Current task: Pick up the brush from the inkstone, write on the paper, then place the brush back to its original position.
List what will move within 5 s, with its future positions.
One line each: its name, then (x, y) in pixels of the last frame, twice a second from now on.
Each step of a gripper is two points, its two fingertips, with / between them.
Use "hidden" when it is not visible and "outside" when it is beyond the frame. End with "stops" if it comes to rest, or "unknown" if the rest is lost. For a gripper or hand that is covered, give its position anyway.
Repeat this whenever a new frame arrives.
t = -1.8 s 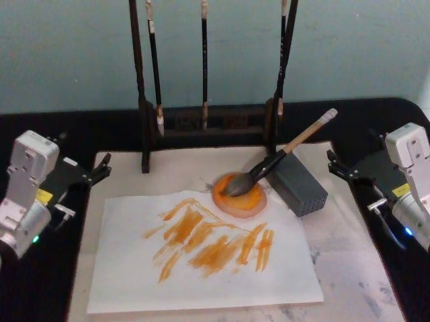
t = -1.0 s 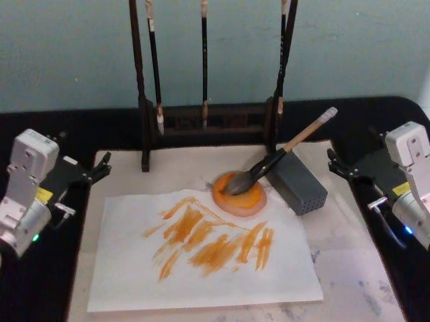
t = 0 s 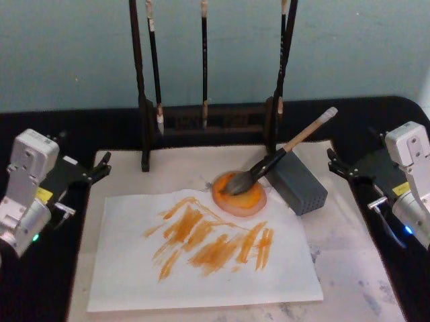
robot's right gripper: (329, 149)/(368, 127) (328, 150)/(367, 129) (322, 142)/(355, 138) (315, 134)/(337, 147) (306, 124)/(324, 143) (300, 114)/(315, 135) (297, 116)/(312, 137) (297, 116)/(312, 137) (300, 120)/(308, 132) (304, 125)/(307, 129) (304, 125)/(306, 129)

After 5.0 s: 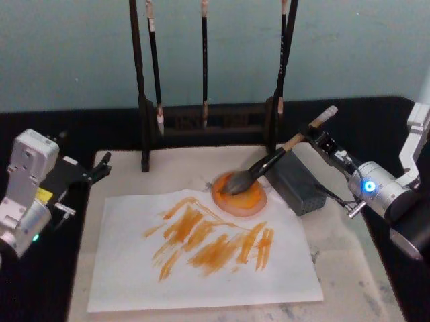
large calligraphy brush: (275, 154) (265, 142) (250, 135) (218, 143) (186, 152) (177, 164) (169, 176) (162, 184) (166, 181) (170, 173) (175, 164)
robot's right gripper: (304, 125)/(306, 129) (300, 107)/(303, 111) (268, 96)/(272, 96) (227, 103)/(232, 101) (190, 115)/(195, 111) (167, 131)/(172, 126) (159, 147)/(164, 143) (159, 150)/(164, 145) (162, 145)/(167, 140) (165, 139)/(171, 134) (171, 133)/(177, 128)

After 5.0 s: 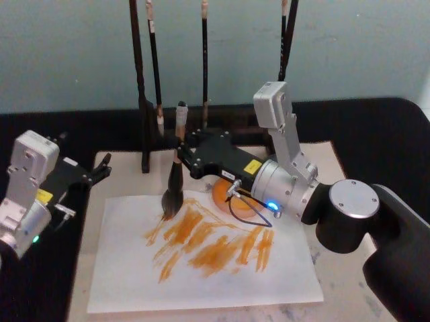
large calligraphy brush: (175, 164) (182, 154) (203, 135) (244, 114) (273, 117) (284, 132) (284, 138) (282, 141) (278, 150) (278, 153) (278, 156)
robot's right gripper: (171, 133)/(177, 128) (175, 129)/(181, 124) (201, 99)/(207, 95) (259, 76)/(265, 75) (295, 86)/(300, 87) (308, 103)/(312, 105) (309, 110)/(312, 113) (307, 114)/(310, 117) (305, 118)/(308, 122) (304, 125)/(307, 128) (306, 127)/(309, 131)

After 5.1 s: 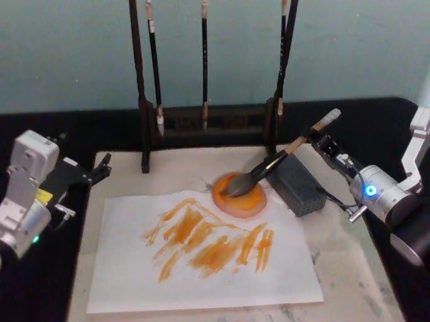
robot's right gripper: (306, 127)/(309, 131) (307, 127)/(309, 131) (303, 122)/(311, 133) (299, 118)/(315, 138) (305, 126)/(321, 146) (308, 137)/(337, 143) (291, 146)/(330, 137) stops

